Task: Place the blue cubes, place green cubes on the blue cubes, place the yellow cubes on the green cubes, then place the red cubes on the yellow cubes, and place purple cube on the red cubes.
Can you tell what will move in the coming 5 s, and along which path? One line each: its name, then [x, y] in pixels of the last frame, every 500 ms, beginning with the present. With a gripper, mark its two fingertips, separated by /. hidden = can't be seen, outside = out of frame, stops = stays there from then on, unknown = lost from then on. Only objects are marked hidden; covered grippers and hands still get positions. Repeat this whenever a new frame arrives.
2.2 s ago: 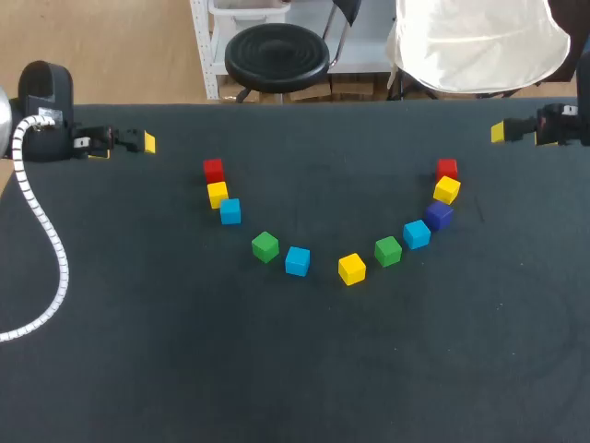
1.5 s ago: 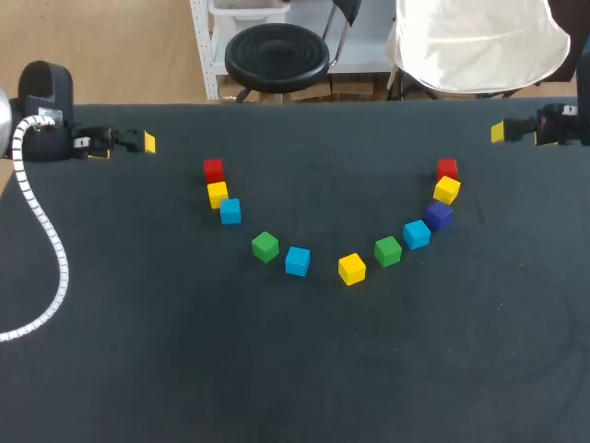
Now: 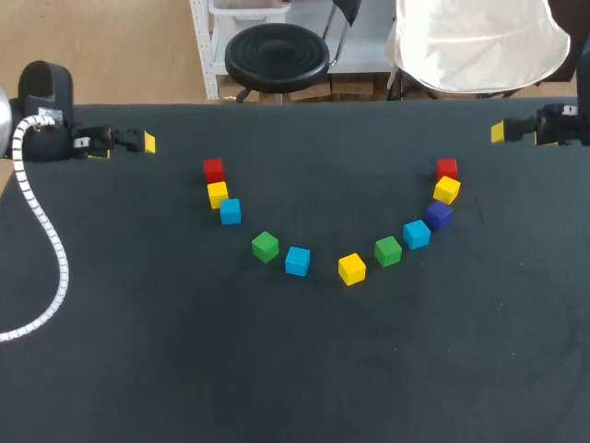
robot's left gripper: [108, 152]/[150, 146] [117, 143]/[159, 138] [142, 143]/[175, 160] [157, 140]/[165, 174] [216, 147]/[207, 192] [180, 132]/[173, 167] [184, 117]/[179, 149] [192, 124]/[191, 157] [193, 134]/[193, 166] stops
robot's right gripper: [496, 138]/[537, 141] [496, 138]/[537, 141] [496, 138]/[537, 141] [496, 138]/[537, 141] [496, 138]/[537, 141] [496, 138]/[537, 141] [496, 138]/[537, 141] [496, 138]/[537, 141] [496, 137]/[537, 140] [422, 155]/[457, 134] [402, 178]/[423, 145]

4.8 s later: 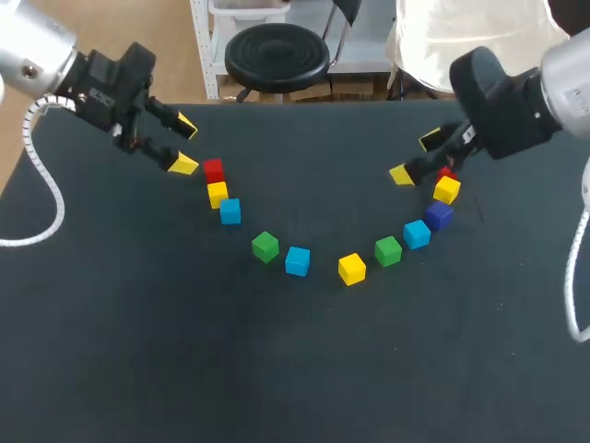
robot's right gripper: [397, 177]/[425, 147] [406, 176]/[421, 146] [385, 223]/[375, 186] [364, 258]/[343, 223] [344, 267]/[327, 232] [322, 326]/[305, 270] [324, 316]/[314, 262] [313, 314]/[308, 261] [325, 292]/[317, 243] [310, 301]/[307, 255] [310, 292]/[309, 245]

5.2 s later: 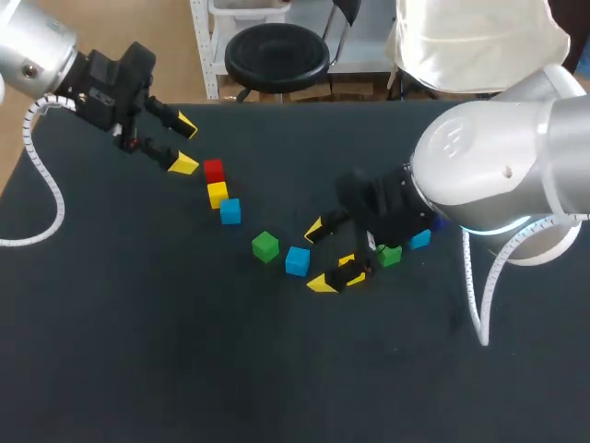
light blue cube: [298, 261] [298, 261] [298, 261] [298, 261] [301, 263] [301, 264] [301, 263] [306, 253] [328, 233] [335, 229] [339, 230]
robot's right gripper: [312, 286]/[310, 241] [302, 289]/[300, 247] [303, 287]/[300, 245] [297, 278]/[296, 248] [301, 272]/[302, 251] [304, 283]/[309, 243] [301, 279]/[306, 242] [304, 261]/[304, 247] [331, 239]/[332, 225] [337, 237]/[336, 222] [340, 237]/[339, 222]

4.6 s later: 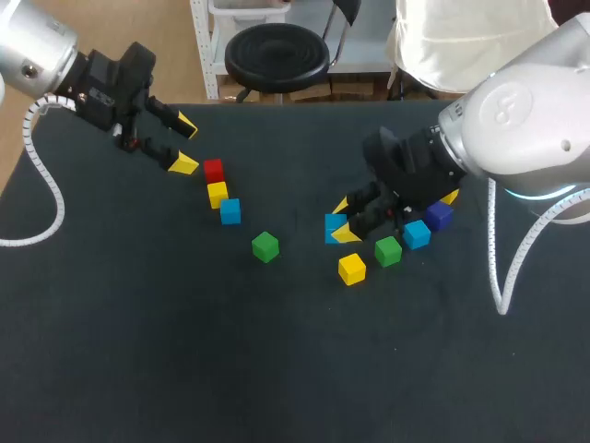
light blue cube: [336, 229] [340, 230] [336, 232] [332, 234] [330, 231] [328, 228] [326, 225] [325, 222] stops
robot's right gripper: [337, 236]/[336, 221] [341, 237]/[340, 222] [333, 238]/[331, 224] [332, 241]/[330, 228] [331, 234]/[329, 221] [329, 235]/[326, 222] [327, 226]/[325, 213] stops

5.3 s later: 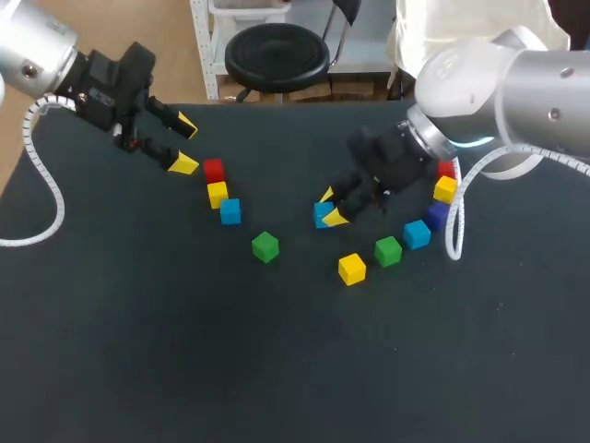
robot's right gripper: [326, 221]/[323, 209] [328, 230]/[325, 217] [324, 226]/[321, 213] [325, 227]/[322, 214] [327, 233]/[322, 205] [338, 229]/[332, 191] [334, 226]/[327, 189] [356, 221]/[348, 182] [383, 231]/[376, 190] [421, 237]/[405, 195] [372, 227]/[360, 185]

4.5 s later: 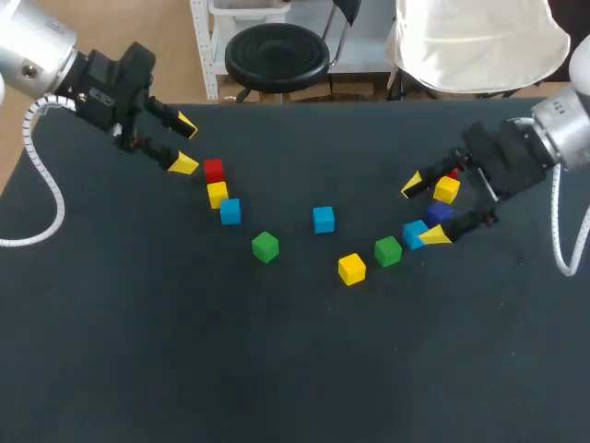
robot's right gripper: [421, 237]/[405, 195] [372, 227]/[360, 185] [341, 226]/[331, 187] [331, 231]/[322, 196] [328, 223]/[325, 206] [332, 227]/[332, 214] [331, 222]/[331, 209] [329, 223]/[328, 210] stops

